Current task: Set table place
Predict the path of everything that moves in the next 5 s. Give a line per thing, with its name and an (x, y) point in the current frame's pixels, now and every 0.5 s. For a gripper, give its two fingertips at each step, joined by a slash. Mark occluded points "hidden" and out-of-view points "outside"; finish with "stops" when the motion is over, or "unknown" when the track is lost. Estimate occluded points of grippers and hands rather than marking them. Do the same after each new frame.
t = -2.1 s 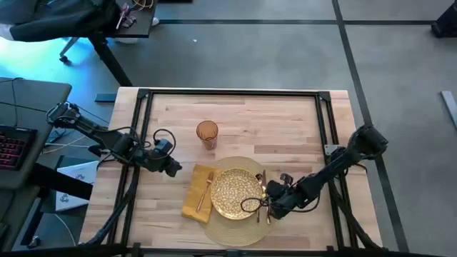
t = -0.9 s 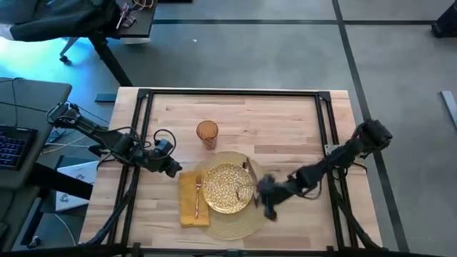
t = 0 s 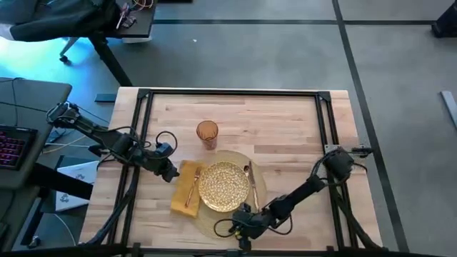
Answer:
left gripper: (178, 176)/(179, 174) (176, 178)/(178, 176) (180, 172)/(181, 171) (183, 165)/(184, 164) (186, 157)/(186, 156) (186, 152)/(186, 150) (186, 147)/(186, 146) (183, 142)/(183, 141) (180, 137)/(180, 135) (180, 137)/(180, 135) (181, 143)/(181, 141)
right gripper: (231, 230)/(233, 232) (226, 235)/(228, 237) (242, 191)/(243, 192) (266, 158)/(266, 160) (283, 151)/(284, 152) (286, 148)/(286, 149) stops

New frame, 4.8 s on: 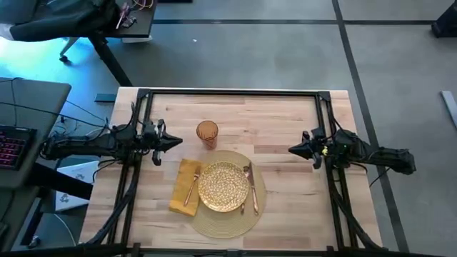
left gripper: (183, 141)/(183, 140) (179, 145)/(179, 143) (177, 148)/(177, 146) (179, 151)/(179, 150) stops

